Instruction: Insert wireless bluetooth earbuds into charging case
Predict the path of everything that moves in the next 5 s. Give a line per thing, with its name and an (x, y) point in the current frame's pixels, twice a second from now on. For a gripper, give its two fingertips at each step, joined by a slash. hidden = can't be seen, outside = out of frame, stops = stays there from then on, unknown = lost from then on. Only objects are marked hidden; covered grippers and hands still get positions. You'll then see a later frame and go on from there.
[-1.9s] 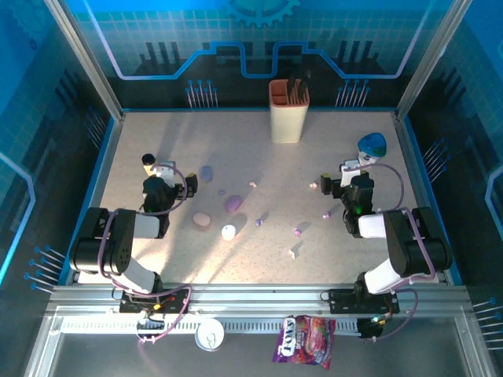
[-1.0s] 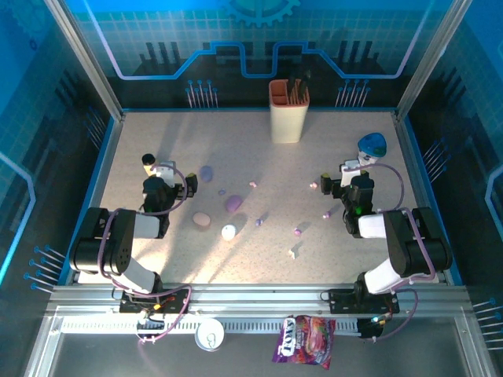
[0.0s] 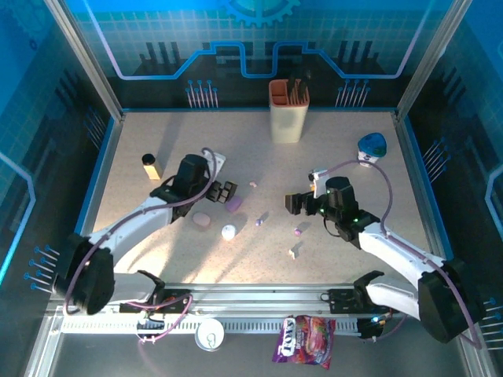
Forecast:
purple earbud charging case: (233, 203) hidden hidden hidden (257, 203) (263, 210) (267, 211) (273, 204) (278, 197) (283, 190) (284, 188)
robot's left gripper: (208, 170)/(232, 184) (223, 189)/(237, 202) (226, 200)/(237, 208) (232, 200)/(239, 206) (257, 201)/(260, 210) (265, 206)/(267, 216) (265, 206)/(267, 221) (261, 187)/(272, 213) (269, 180)/(278, 204) (279, 179)/(283, 200) (288, 182)/(290, 198)
robot's right gripper: (289, 194)/(313, 189) (284, 210)/(308, 205) (286, 211)/(309, 206) (292, 202)/(313, 206) (281, 202)/(291, 210) (267, 209)/(272, 214) (267, 209)/(270, 211) (279, 195)/(280, 198) (285, 190)/(284, 194) (291, 188)/(289, 191) (292, 186)/(290, 189)

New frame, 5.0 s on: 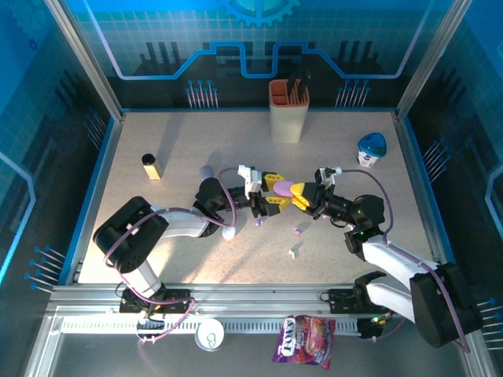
purple earbud charging case: (284, 188) (284, 188) (283, 191) (278, 190) (275, 190) (275, 189) stops
robot's left gripper: (288, 182)/(290, 198) (289, 187)/(290, 197) (286, 189)/(287, 198) (279, 189)/(280, 198) stops
robot's right gripper: (292, 186)/(290, 189) (292, 186)/(290, 189) (305, 176)/(304, 185) (286, 187)/(302, 173) (273, 192)/(288, 164) (276, 194)/(290, 164) (279, 184)/(296, 157) (286, 171)/(307, 145) (273, 196)/(285, 166) (274, 191)/(288, 163) (277, 180)/(291, 158)

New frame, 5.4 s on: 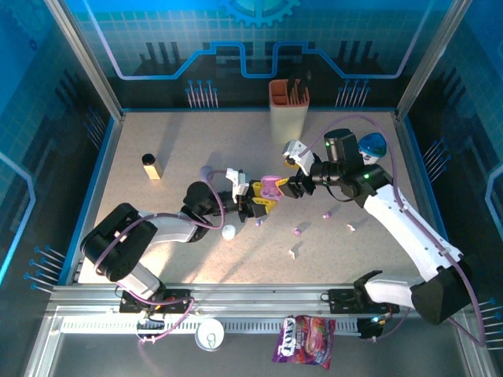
purple earbud charging case: (271, 187) (272, 186) (272, 185) (272, 185) (272, 185) (272, 185) (271, 183) (266, 178) (261, 176) stops
robot's left gripper: (276, 191)/(276, 200) (275, 191)/(276, 200) (275, 188)/(277, 202) (275, 186)/(277, 200) (275, 188)/(276, 197) (275, 188)/(276, 197) (273, 186)/(275, 195) (267, 182)/(269, 190) (262, 180)/(265, 187) stops
robot's right gripper: (278, 181)/(287, 165) (279, 179)/(279, 179) (278, 175)/(278, 175) (278, 175)/(278, 175) (279, 176)/(279, 176) (278, 178)/(280, 174) (277, 183)/(287, 162) (298, 183)/(314, 173) (298, 215)/(312, 221) (289, 227)/(298, 234) (292, 223)/(300, 229)

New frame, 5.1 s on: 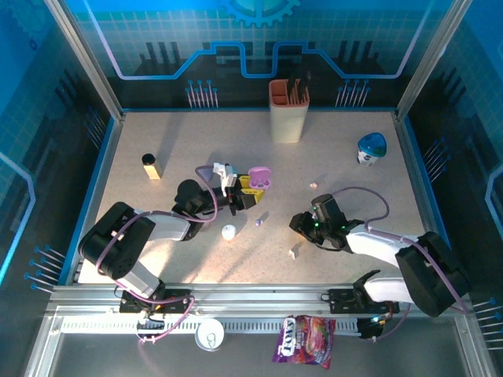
purple earbud charging case: (260, 177) (260, 178) (260, 179) (257, 181) (252, 181) (230, 168) (215, 158) (214, 156) (215, 157) (220, 159) (225, 160)
robot's left gripper: (261, 182)/(264, 189) (261, 182)/(264, 190) (261, 182)/(264, 190) (259, 183)/(262, 191) (258, 185)/(260, 193) (232, 171)/(236, 178) (216, 159)/(221, 165) stops
robot's right gripper: (293, 223)/(300, 229) (293, 219)/(299, 224) (295, 217)/(300, 222) (291, 213)/(297, 218) (285, 208)/(291, 212) (287, 201)/(297, 201) (284, 210)/(295, 206) (283, 214)/(291, 210) (285, 215)/(290, 212) (288, 214)/(291, 212) (293, 214)/(295, 213)

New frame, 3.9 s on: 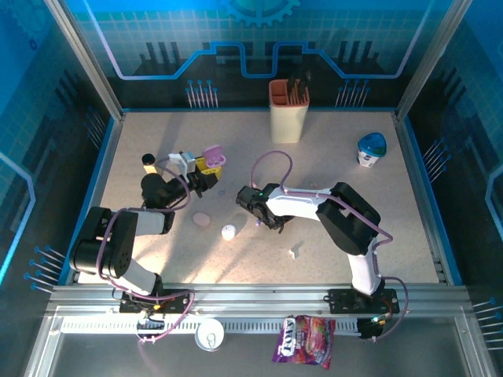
purple earbud charging case: (214, 156) (219, 158) (224, 160) (229, 162) (246, 168) (255, 172) (262, 176) (268, 180) (274, 183) stops
purple wireless earbud: hidden hidden hidden hidden (303, 206) (303, 205) (300, 204) (290, 198) (279, 191) (271, 186) hidden
robot's left gripper: (216, 159)/(221, 166) (216, 159)/(221, 166) (217, 159)/(221, 166) (231, 164)/(235, 172) (248, 171)/(251, 178) (258, 174)/(260, 182) (262, 178)/(265, 186) (271, 183)/(273, 191) (275, 186)/(277, 194) stops
robot's right gripper: (284, 215)/(290, 212) (288, 215)/(291, 212) (290, 214)/(293, 213) (299, 207)/(303, 207) (304, 200)/(307, 202) (304, 200)/(307, 201) (303, 199)/(305, 200) (294, 194)/(297, 196) (281, 183)/(283, 184) (274, 178)/(276, 179) (274, 179)/(276, 180)

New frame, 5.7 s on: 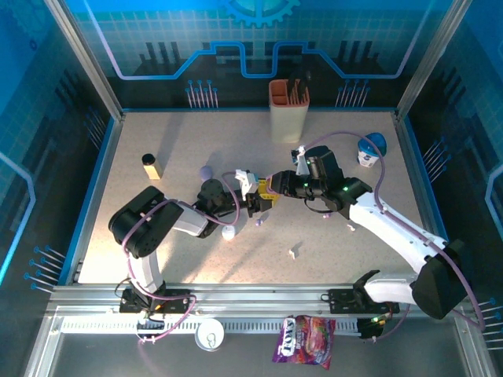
purple earbud charging case: (275, 185) (274, 185) (272, 185) (272, 186) (272, 186) (272, 186) (271, 185) (269, 183) (268, 182) (266, 183) (264, 186)
robot's left gripper: (277, 186)/(280, 194) (275, 187)/(277, 195) (273, 187)/(276, 195) (273, 188)/(276, 197) (273, 188)/(276, 196) (273, 188)/(276, 196) (273, 188)/(276, 196) (270, 185)/(273, 193) (268, 183)/(272, 191) (264, 187)/(268, 195) (264, 188)/(268, 195)
robot's right gripper: (272, 181)/(279, 183) (291, 185)/(301, 188) (330, 204)/(337, 211) (331, 204)/(337, 210) (329, 208)/(333, 214) (329, 212)/(333, 215) (328, 213)/(330, 215) (316, 187)/(320, 188) (290, 180)/(294, 179) (279, 180)/(282, 179) (275, 183)/(278, 181)

